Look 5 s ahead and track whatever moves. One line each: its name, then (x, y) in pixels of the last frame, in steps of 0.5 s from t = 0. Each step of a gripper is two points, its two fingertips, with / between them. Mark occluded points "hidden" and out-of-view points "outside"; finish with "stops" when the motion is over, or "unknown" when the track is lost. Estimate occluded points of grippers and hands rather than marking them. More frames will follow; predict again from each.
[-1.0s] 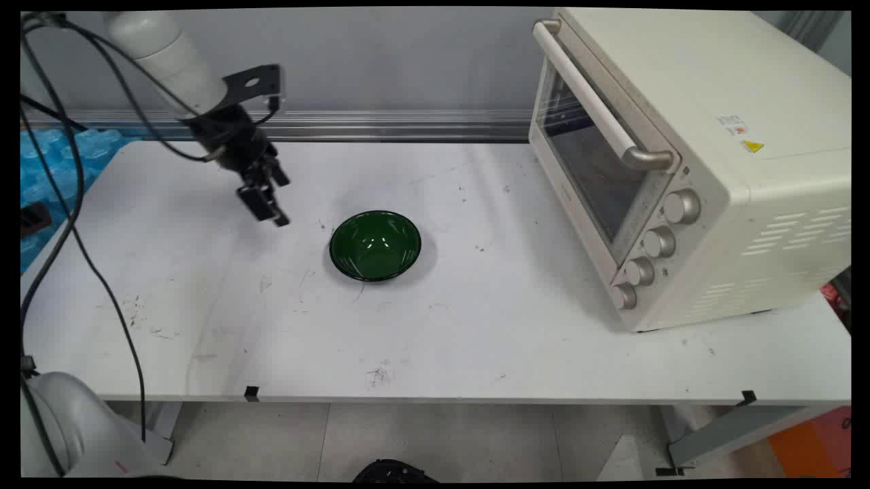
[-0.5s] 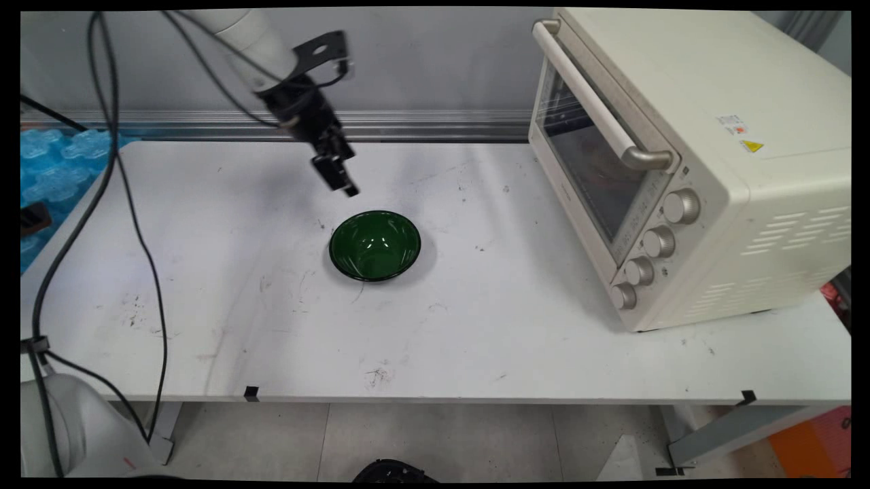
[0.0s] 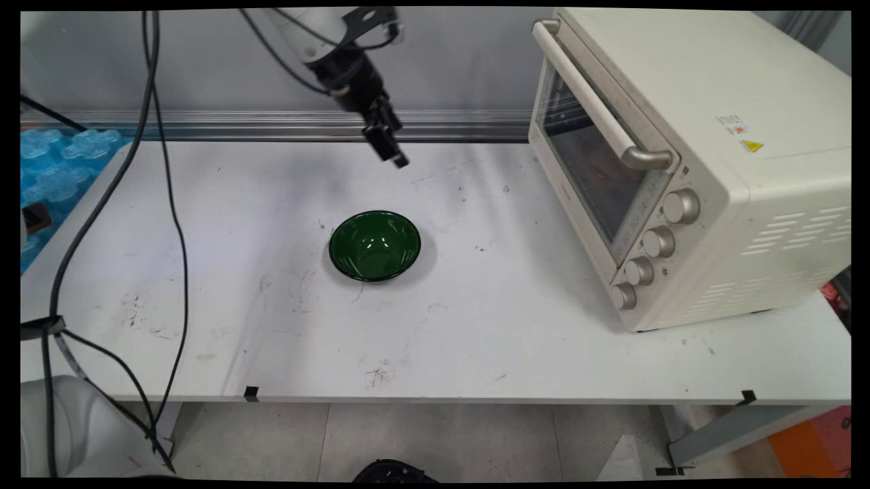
black robot gripper: (402, 164)/(397, 129) (432, 140)/(424, 104) (461, 121)/(452, 87) (491, 102)/(480, 71) (511, 90)/(500, 58) (532, 78)/(519, 46) (554, 61)/(541, 26) (574, 52)/(562, 18) (588, 53)/(577, 22) (589, 62)/(580, 35) (591, 71)/(583, 47)

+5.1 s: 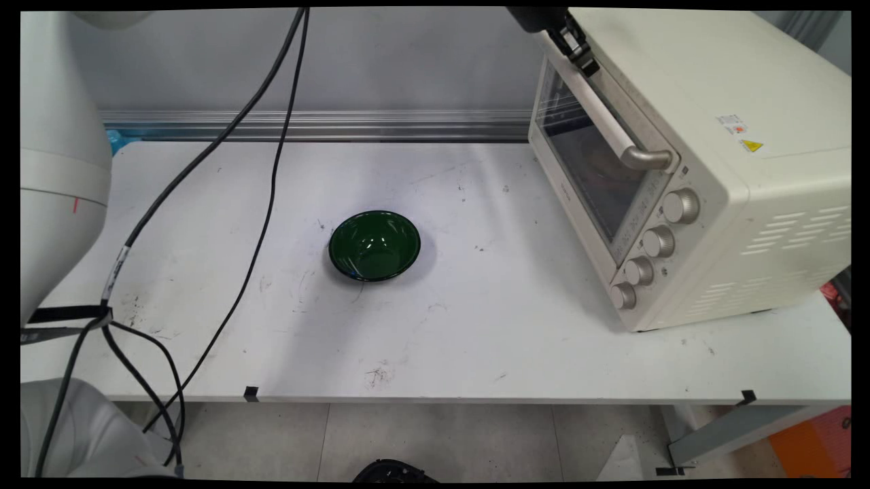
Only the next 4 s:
toaster oven door with handle: (591, 141) (586, 143) (575, 146) (561, 150) (549, 156) (538, 161) (532, 165) (523, 173) (517, 181)
black robot gripper: (591, 72)/(583, 49) (580, 81)/(572, 60) (560, 92)/(552, 70) (537, 101)/(529, 79) (513, 112)/(506, 90) (496, 123)/(489, 101) (488, 131)/(481, 111) (477, 146)/(472, 126) (466, 163)/(462, 141)

